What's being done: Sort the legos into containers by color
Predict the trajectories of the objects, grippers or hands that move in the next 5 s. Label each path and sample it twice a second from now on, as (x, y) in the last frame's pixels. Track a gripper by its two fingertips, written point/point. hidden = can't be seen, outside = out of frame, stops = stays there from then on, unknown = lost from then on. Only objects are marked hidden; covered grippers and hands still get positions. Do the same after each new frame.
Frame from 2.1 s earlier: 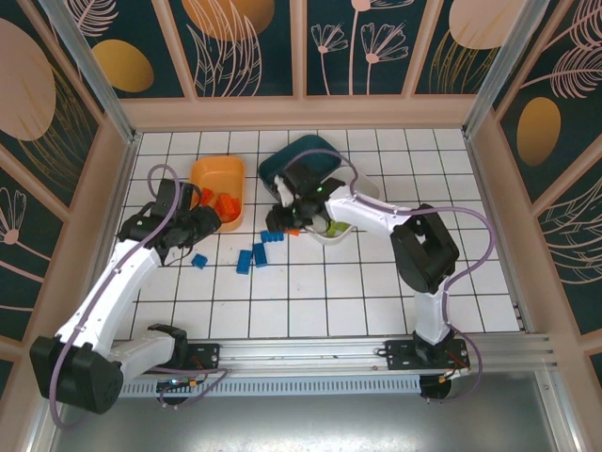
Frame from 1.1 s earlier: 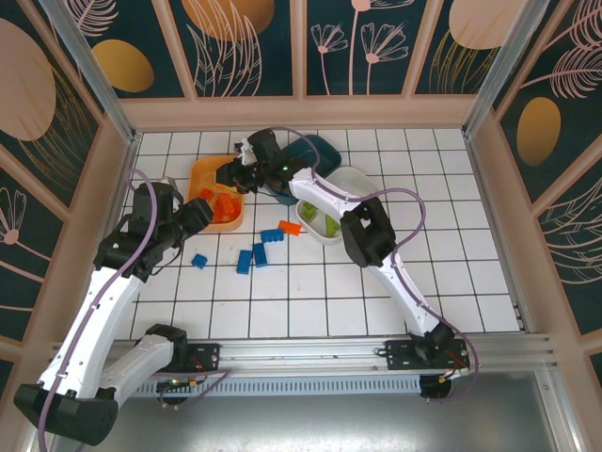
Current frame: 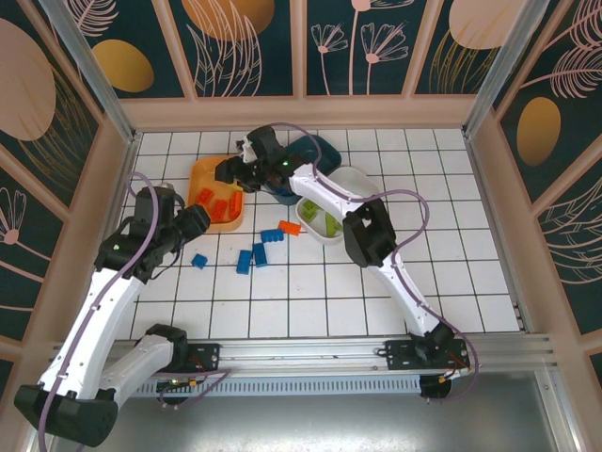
teal container: (299, 169) (299, 169) (299, 169) (299, 169) (299, 169) (299, 169) (299, 169) (297, 170) (291, 178) (280, 189) (275, 193)
small blue lego brick: (199, 261) hidden (199, 261) hidden hidden hidden hidden (306, 177) hidden hidden (284, 192)
robot's left gripper: (186, 224)/(202, 215) (193, 268)/(212, 255) (190, 272)/(206, 256) (189, 272)/(201, 261) (197, 260)/(204, 253) (222, 195)/(226, 188) (276, 152)/(282, 146) (288, 173)/(299, 163) (285, 200)/(298, 189) (286, 207)/(298, 196) (291, 192)/(305, 179)
robot's right gripper: (215, 179)/(227, 184) (263, 193)/(281, 195) (278, 223)/(296, 223) (282, 218)/(300, 219) (294, 214)/(311, 216) (325, 208)/(341, 214) (336, 213)/(351, 221) (355, 221)/(369, 231) (368, 230)/(380, 242) (361, 212)/(374, 223) (378, 189)/(392, 200)

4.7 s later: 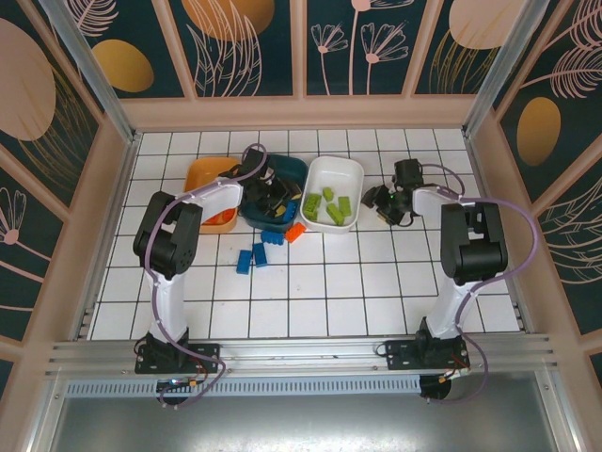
long blue lego brick: (245, 262) (245, 262) (245, 262) hidden hidden hidden hidden hidden (275, 205) stops
robot's left gripper: (286, 209)/(298, 197) (282, 188)/(298, 175) (238, 262)/(258, 254) (230, 275)/(248, 271) (234, 271)/(248, 270) (237, 264)/(247, 263) (251, 218)/(262, 217) (263, 207)/(278, 206) (248, 214)/(265, 210) (254, 258)/(270, 253) (262, 253)/(276, 248)
robot's right gripper: (365, 203)/(378, 214) (374, 178)/(388, 189) (320, 216)/(336, 222) (319, 217)/(335, 224) (319, 217)/(335, 224) (319, 218)/(335, 224) (319, 217)/(334, 223) (322, 226)/(338, 232) (323, 226)/(339, 232) (322, 229)/(338, 234) (326, 232)/(342, 237)

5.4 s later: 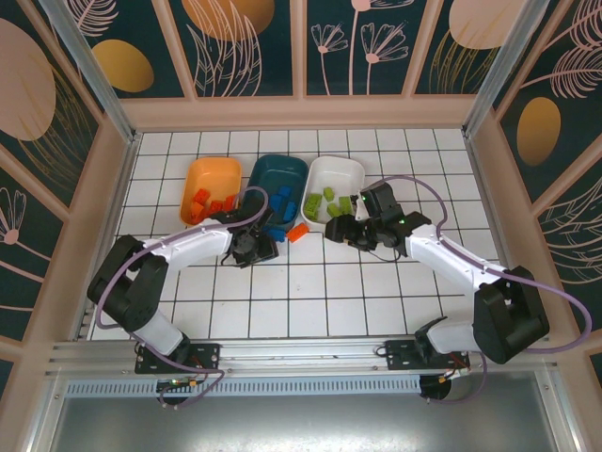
orange lego brick: (297, 233) (297, 233) (297, 233) (297, 233) (297, 233) (297, 233) (296, 233) (295, 234) (298, 241) (308, 257) (307, 255)
long blue lego brick: hidden (265, 250) (265, 251) hidden hidden hidden hidden (262, 195) stops
robot's left gripper: (255, 260)/(271, 254) (256, 258)/(274, 253) (263, 255)/(269, 254) (267, 216)/(275, 214) (264, 196)/(280, 194) (245, 197)/(265, 193) (234, 224)/(254, 221) (229, 239)/(249, 238) (229, 239)/(249, 238) (235, 236)/(255, 235) (235, 238)/(255, 236)
robot's right gripper: (327, 234)/(343, 239) (326, 232)/(342, 238) (327, 234)/(342, 240) (326, 233)/(341, 239) (323, 237)/(338, 243) (304, 246)/(316, 254) (301, 239)/(301, 239) (294, 231)/(294, 231) (299, 238)/(299, 238) (306, 259)/(315, 263) (304, 258)/(322, 265)

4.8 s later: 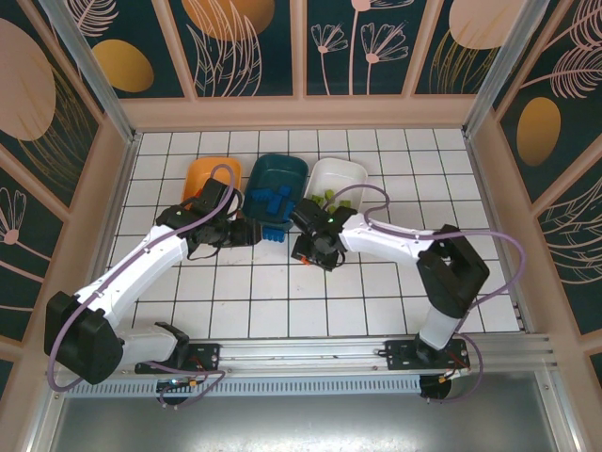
orange lego brick: (308, 257) (306, 252) (306, 252) (287, 237) (250, 206) hidden (217, 185) (217, 185) (217, 185) (217, 185) hidden
robot's left gripper: (236, 236)/(256, 234) (230, 248)/(250, 247) (225, 251)/(245, 250) (222, 246)/(243, 245) (185, 226)/(210, 223) (176, 224)/(202, 219) (218, 242)/(245, 242) (242, 250)/(272, 252) (253, 245)/(282, 250) (261, 232)/(287, 238) (263, 234)/(282, 237)
robot's right gripper: (301, 256)/(320, 263) (300, 252)/(318, 259) (309, 256)/(314, 258) (295, 260)/(302, 262) (240, 217)/(246, 218) (222, 190)/(237, 195) (292, 200)/(307, 208) (317, 222)/(333, 232) (319, 217)/(334, 227) stops

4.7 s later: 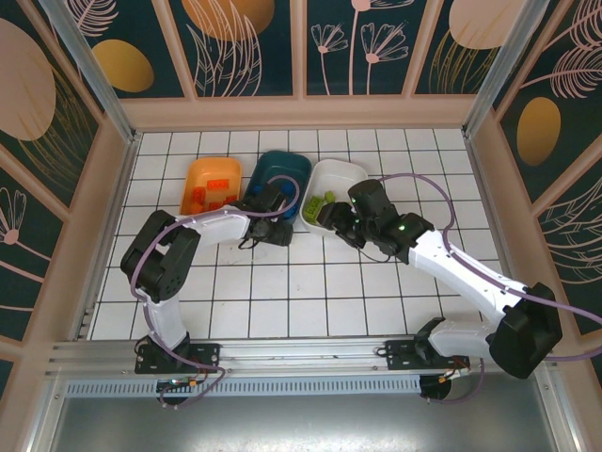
robot's left gripper: (264, 232)/(285, 236) (260, 232)/(280, 234) (259, 177)/(280, 178) (264, 178)/(283, 178) (263, 176)/(287, 177) (260, 171)/(285, 172) (234, 167)/(264, 165) (186, 200)/(223, 196) (157, 211)/(192, 202) (164, 214)/(198, 208) (159, 210)/(192, 204)
robot's right gripper: (321, 218)/(336, 228) (321, 219)/(335, 229) (323, 219)/(337, 229) (334, 212)/(348, 223) (338, 212)/(352, 224) (339, 210)/(353, 222) (370, 179)/(384, 190) (413, 197)/(431, 204) (417, 206)/(435, 211) (413, 204)/(434, 207) (410, 202)/(438, 206)

